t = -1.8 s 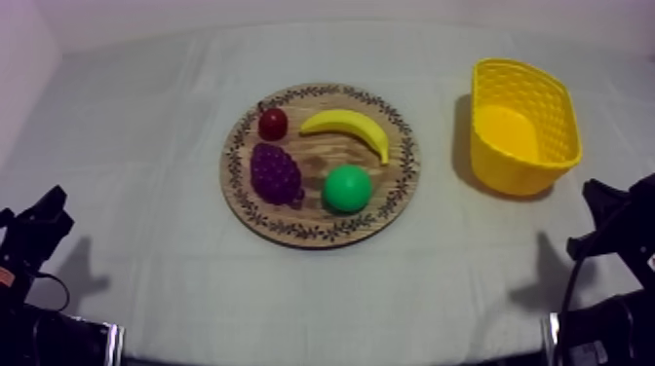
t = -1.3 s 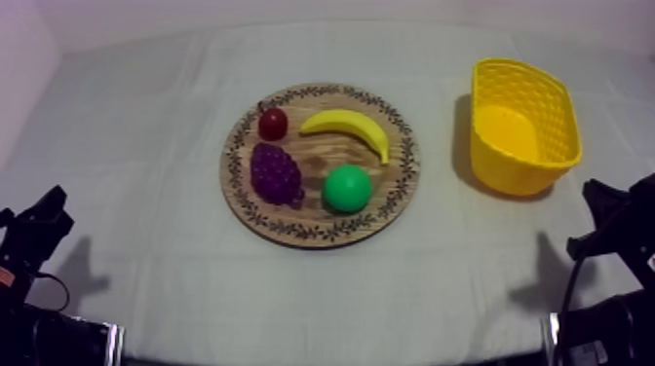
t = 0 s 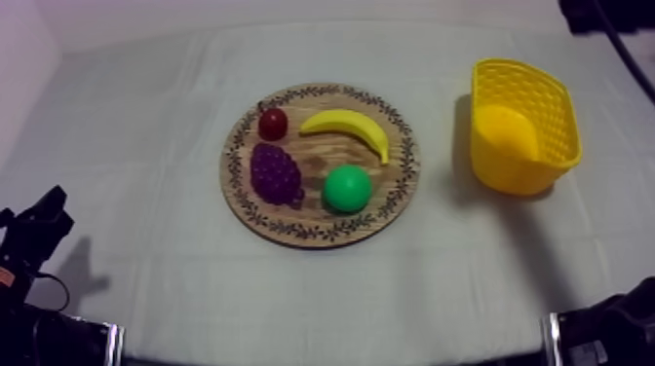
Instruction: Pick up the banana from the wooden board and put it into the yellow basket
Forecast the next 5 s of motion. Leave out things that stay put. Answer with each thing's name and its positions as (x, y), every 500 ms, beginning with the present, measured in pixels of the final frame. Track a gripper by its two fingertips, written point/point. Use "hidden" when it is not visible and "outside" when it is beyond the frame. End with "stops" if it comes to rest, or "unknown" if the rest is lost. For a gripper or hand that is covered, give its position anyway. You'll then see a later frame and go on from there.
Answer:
robot's right gripper: (567, 10)/(567, 10) (400, 10)/(401, 9) (365, 88)/(366, 81) (360, 94)/(363, 80) (352, 117)/(364, 53) (348, 123)/(361, 61) (340, 149)/(352, 92) (339, 152)/(353, 99) (336, 156)/(351, 105) (334, 138)/(350, 99) (343, 139)/(351, 116)

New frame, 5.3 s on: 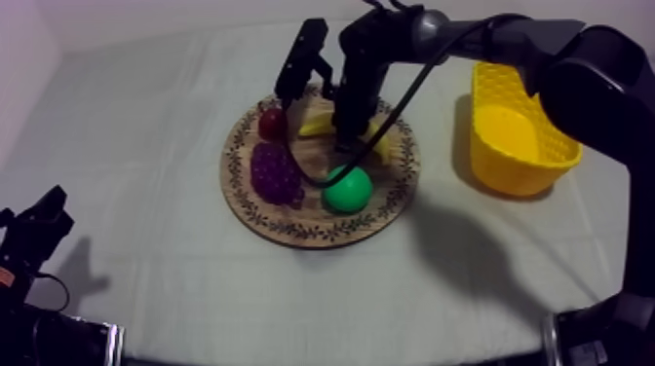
yellow banana: (350, 127) (402, 85) (466, 32) (514, 10) (537, 33) (543, 62) (538, 94) (531, 117) (528, 126) (526, 131) (525, 134)
robot's right gripper: (344, 140)/(350, 120) (342, 121)/(349, 101) (394, 21)/(406, 1) outside (524, 48)/(546, 44) (533, 67)/(553, 66) (522, 96)/(542, 93) (514, 119)/(534, 116) (510, 130)/(530, 127) (509, 132)/(535, 128) (515, 122)/(524, 121)

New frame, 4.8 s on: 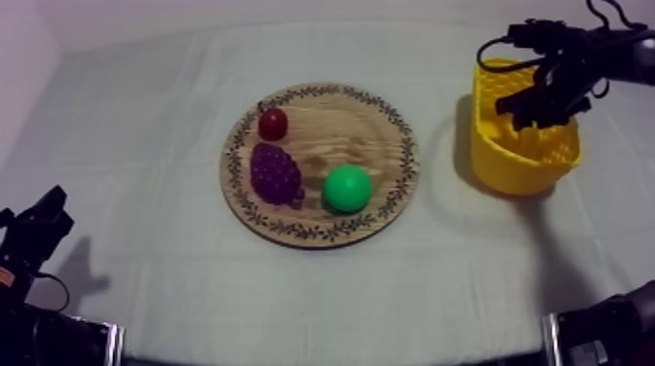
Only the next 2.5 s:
robot's right gripper: (508, 127)/(534, 124) (518, 111)/(520, 111) (554, 129)/(555, 129) (574, 179)/(574, 178) (585, 191)/(586, 190) (588, 192)/(589, 192)

